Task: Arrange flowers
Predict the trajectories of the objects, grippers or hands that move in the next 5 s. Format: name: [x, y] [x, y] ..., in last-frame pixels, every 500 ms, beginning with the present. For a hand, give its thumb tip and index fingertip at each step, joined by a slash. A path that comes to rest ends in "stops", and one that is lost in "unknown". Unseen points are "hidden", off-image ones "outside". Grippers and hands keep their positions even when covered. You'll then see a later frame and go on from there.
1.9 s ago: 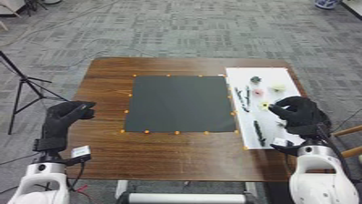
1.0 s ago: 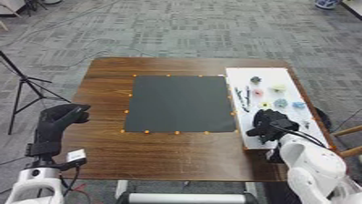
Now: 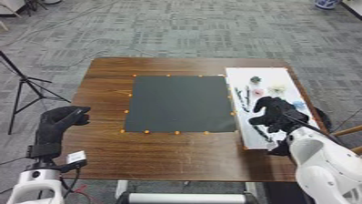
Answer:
dark green leafy sprig: [262, 133] [262, 133] [259, 135] [255, 136] [253, 135] stops
left robot hand: [84, 111]/[90, 108] [84, 111]/[90, 108] [85, 111]/[92, 108] [86, 110]/[92, 108] [87, 109]/[94, 107] [90, 109]/[97, 107] [92, 109]/[98, 107] [91, 108]/[98, 106] [91, 108]/[98, 106] [91, 111]/[97, 109] [93, 110]/[100, 109]
right robot hand: [249, 121]/[254, 111] [255, 140]/[263, 130] [253, 137]/[259, 130] [247, 124]/[250, 119] [245, 125]/[251, 116] [248, 136]/[256, 122] [249, 135]/[254, 123] [251, 126]/[254, 119] [253, 122]/[256, 117] [255, 132]/[263, 124] [246, 140]/[256, 131]

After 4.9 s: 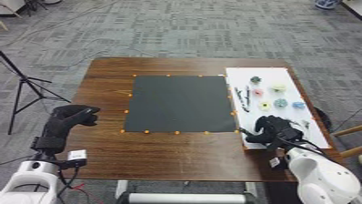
dark green leafy sprig: [252, 137] [253, 136] [251, 139] [251, 139] [251, 139] [251, 140] [248, 139] [231, 129] [209, 115] [187, 113] [164, 117]
left robot hand: [93, 111]/[100, 109] [92, 110]/[99, 109] [93, 108]/[100, 107] [95, 108]/[102, 107] [96, 107]/[103, 106] [96, 108]/[104, 106] [96, 108]/[103, 107] [88, 108]/[94, 106] [78, 108]/[83, 106] [75, 107]/[80, 104] [78, 107]/[82, 103]
right robot hand: [245, 139]/[256, 130] [248, 140]/[253, 131] [248, 137]/[251, 133] [250, 141]/[255, 135] [252, 145]/[260, 138] [253, 142]/[256, 135] [251, 140]/[252, 135] [234, 130]/[235, 125] [213, 118]/[215, 113] [192, 115]/[193, 109] [170, 118]/[171, 112]

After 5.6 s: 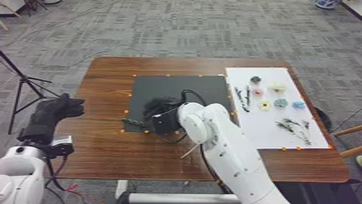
left robot hand: [81, 106]/[84, 101] [73, 121]/[77, 116] [73, 121]/[77, 116] [122, 112]/[128, 109] [105, 101]/[109, 96] [109, 114]/[111, 109] [120, 115]/[121, 108] [129, 112]/[130, 104] [138, 107]/[139, 99] [143, 103]/[144, 95] [145, 100]/[146, 91]
right robot hand: [145, 122]/[144, 116] [165, 109]/[161, 104] [188, 112]/[183, 107] [196, 114]/[189, 107] [199, 114]/[193, 108] [198, 111]/[192, 106] [196, 110]/[190, 105] [193, 110]/[186, 106] [189, 109]/[182, 106] [186, 110]/[179, 107] [185, 110]/[176, 107]

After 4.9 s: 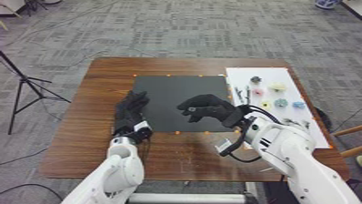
bushy branched green sprig: [294, 130] [294, 130] [294, 130] [294, 130] [294, 130] [295, 131] [289, 129] [251, 103] [206, 90] [182, 110] [176, 110]
left robot hand: [144, 100]/[146, 92] [145, 93]/[146, 85] [128, 78]/[131, 73] [94, 77]/[101, 76] [74, 97]/[82, 96] [79, 105]/[87, 104] [73, 105]/[81, 104] [58, 104]/[65, 100] [69, 102]/[75, 99] [79, 100]/[85, 97] [87, 101]/[93, 99]
right robot hand: [186, 111]/[177, 108] [185, 109]/[176, 108] [200, 106]/[192, 105] [239, 105]/[238, 98] [281, 112]/[290, 100] [285, 131]/[293, 119] [278, 128]/[282, 123] [239, 100]/[242, 95] [196, 89]/[198, 84] [173, 109]/[176, 103] [171, 102]/[171, 98]

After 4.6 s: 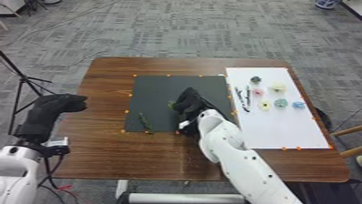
bushy branched green sprig: [182, 109] [175, 110] stops
V-shaped dark green sprig: [243, 99] [243, 99] [243, 99] [243, 99] [243, 99] hidden [243, 99] [243, 99] [242, 100] [237, 102] [234, 97]
left robot hand: [81, 100]/[87, 97] [88, 101]/[94, 99] [91, 101]/[97, 98] [88, 102]/[94, 100] [88, 103]/[94, 101] [86, 103]/[92, 101] [86, 105]/[92, 104] [87, 107]/[93, 106] [91, 109]/[97, 107] stops
right robot hand: [173, 108]/[176, 103] [170, 100]/[169, 97] [172, 90]/[177, 88] [183, 100]/[188, 100] [179, 105]/[186, 105] [194, 90]/[199, 86] [224, 89]/[232, 80] [235, 99]/[245, 89] [239, 105]/[245, 97] [238, 109]/[237, 101] [237, 103]/[236, 97]

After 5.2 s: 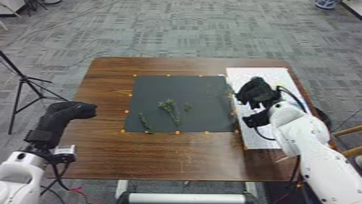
V-shaped dark green sprig: [234, 93] [222, 86] [203, 109] [204, 114] stops
yellow flower with dark centre: hidden hidden [266, 106] [266, 106] [266, 106] [266, 106] hidden hidden [266, 106] [260, 103] [240, 94]
left robot hand: [90, 108]/[97, 106] [88, 108]/[95, 106] [89, 109]/[96, 107] [90, 111]/[97, 110] [93, 112]/[101, 111] [87, 110]/[94, 109] [83, 109]/[90, 108] [85, 110]/[92, 109] [86, 113]/[93, 111] [85, 113]/[91, 112] [61, 110]/[67, 108]
right robot hand: [236, 99]/[238, 94] [223, 93]/[225, 88] [204, 110]/[207, 106] [206, 111]/[209, 109] [206, 103]/[212, 104] [252, 87]/[259, 83] [268, 90]/[275, 82] [254, 105]/[261, 97] [263, 101]/[270, 93] [258, 104]/[266, 97] [241, 95]/[246, 89]

